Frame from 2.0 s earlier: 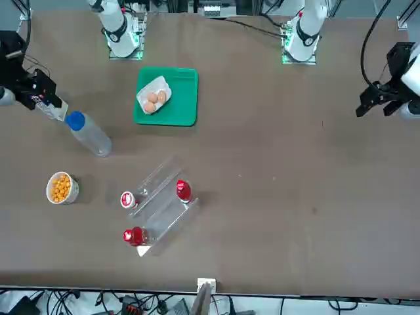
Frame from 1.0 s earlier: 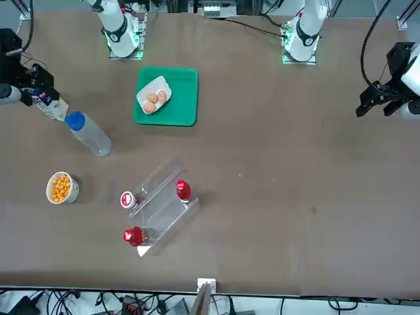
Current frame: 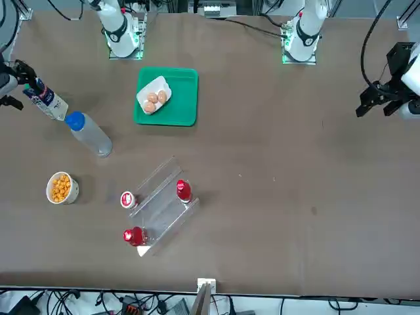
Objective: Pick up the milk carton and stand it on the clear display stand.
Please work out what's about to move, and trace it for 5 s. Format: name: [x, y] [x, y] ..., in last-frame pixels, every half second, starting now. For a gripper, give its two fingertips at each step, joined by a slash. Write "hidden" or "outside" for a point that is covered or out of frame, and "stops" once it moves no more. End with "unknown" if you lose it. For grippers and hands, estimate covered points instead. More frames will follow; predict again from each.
blue and white milk carton: [47, 100] [47, 100] [47, 100] [47, 100] [47, 100] [47, 100] [47, 100] [47, 100] [47, 100] [42, 100] [30, 104]
left gripper: [39, 89]/[22, 108] [36, 85]/[21, 106] [33, 82]/[20, 103] [32, 77]/[25, 99] [33, 72]/[31, 96] [35, 73]/[32, 97] [38, 76]/[33, 97] [39, 77]/[34, 98] [37, 78]/[34, 97] [31, 79]/[28, 95] [17, 80]/[13, 98]

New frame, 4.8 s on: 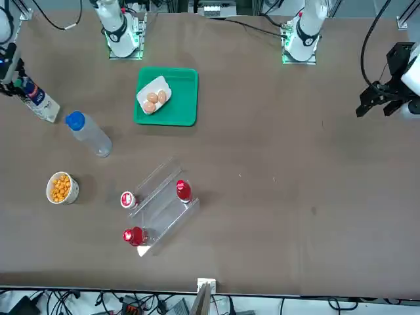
blue and white milk carton: [37, 100] [22, 108] [46, 128] [71, 148] [102, 160] [126, 174] [139, 189] [144, 196] stops
left gripper: [26, 78]/[23, 95] [8, 82]/[4, 100] [36, 103]/[29, 121] [65, 124]/[54, 141] [98, 138]/[86, 155] [124, 154]/[112, 170] [136, 170]/[124, 184] [144, 179]/[131, 192] [147, 183]/[134, 196] [150, 183]/[133, 201] [150, 188]/[130, 209]

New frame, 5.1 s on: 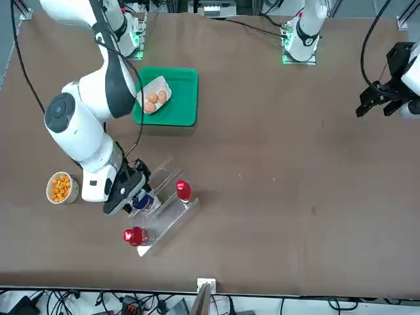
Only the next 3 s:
left gripper: [150, 189]/[129, 211] [130, 182]/[107, 201] [108, 169]/[82, 184] [83, 149]/[57, 159] [58, 129]/[31, 134] [58, 112]/[30, 117] [58, 103]/[30, 108]

